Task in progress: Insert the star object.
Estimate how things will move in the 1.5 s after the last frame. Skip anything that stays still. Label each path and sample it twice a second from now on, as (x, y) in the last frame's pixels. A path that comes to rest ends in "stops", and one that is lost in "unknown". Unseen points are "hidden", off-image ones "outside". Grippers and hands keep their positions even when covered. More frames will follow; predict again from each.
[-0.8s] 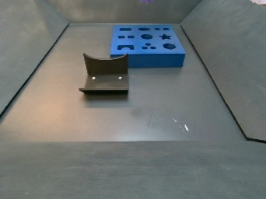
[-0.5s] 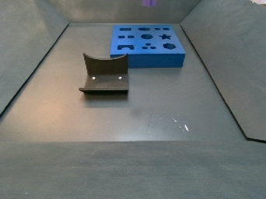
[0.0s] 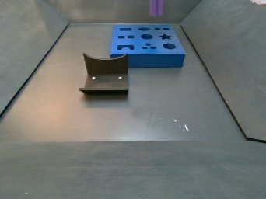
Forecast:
purple star peg: (156, 8) (168, 16) (166, 18) (165, 19)

